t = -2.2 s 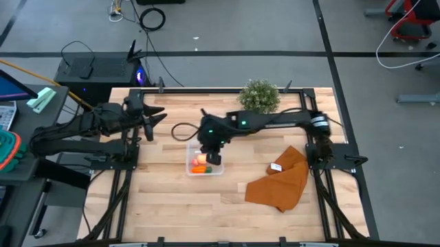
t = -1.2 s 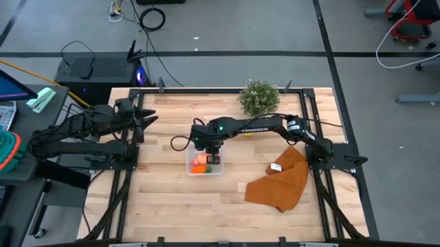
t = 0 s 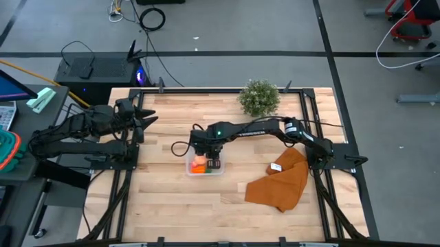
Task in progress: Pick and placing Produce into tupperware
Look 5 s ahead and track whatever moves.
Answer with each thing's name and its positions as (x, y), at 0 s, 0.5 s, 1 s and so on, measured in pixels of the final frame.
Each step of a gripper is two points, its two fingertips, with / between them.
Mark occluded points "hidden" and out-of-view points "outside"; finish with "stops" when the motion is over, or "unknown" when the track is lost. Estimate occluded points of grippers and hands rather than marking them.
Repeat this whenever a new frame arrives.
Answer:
robot's right gripper: (210, 156)/(210, 153) (210, 157)/(210, 154) (209, 157)/(209, 154) (209, 158)/(209, 151) (214, 153)/(214, 146) (239, 145)/(241, 138) (266, 153)/(267, 146) (258, 138)/(254, 130) (251, 140)/(244, 129) stops

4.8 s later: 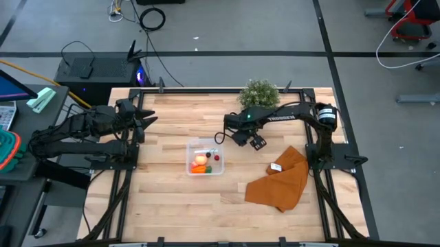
robot's right gripper: (252, 141)/(244, 130) (255, 138)/(247, 127) (251, 139)/(244, 129) (251, 138)/(245, 130) (250, 137)/(246, 132) (235, 137)/(231, 130) (222, 151)/(217, 144) (211, 157)/(207, 150) (202, 163)/(203, 155) (205, 166)/(205, 159) (209, 160)/(210, 153)

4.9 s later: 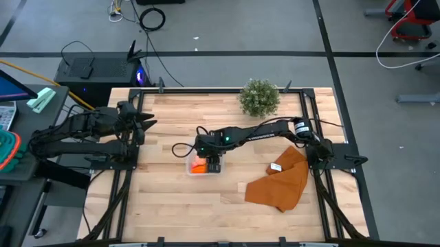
robot's right gripper: (208, 160)/(208, 153) (210, 162)/(210, 155) (208, 164)/(208, 154) (218, 151)/(218, 148) (230, 134)/(230, 134) (253, 126)/(253, 126) (286, 116)/(286, 116) (291, 119)/(291, 119) (292, 126)/(292, 126) (305, 123)/(305, 123) (286, 130)/(286, 130)

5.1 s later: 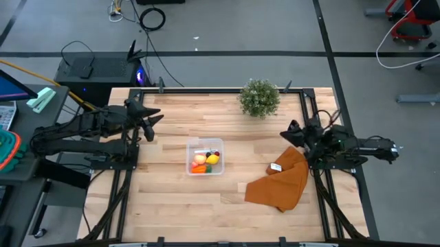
robot's left gripper: (161, 110)/(164, 115) (161, 109)/(165, 115) (162, 105)/(165, 110) (130, 92)/(132, 95) (112, 95)/(113, 97) (143, 110)/(143, 111) (161, 123)/(161, 123) (166, 131)/(166, 131) (169, 135)/(169, 136) (173, 142)/(173, 142) (175, 147)/(175, 147)
robot's right gripper: (282, 133)/(282, 133) (274, 142)/(274, 142) stops

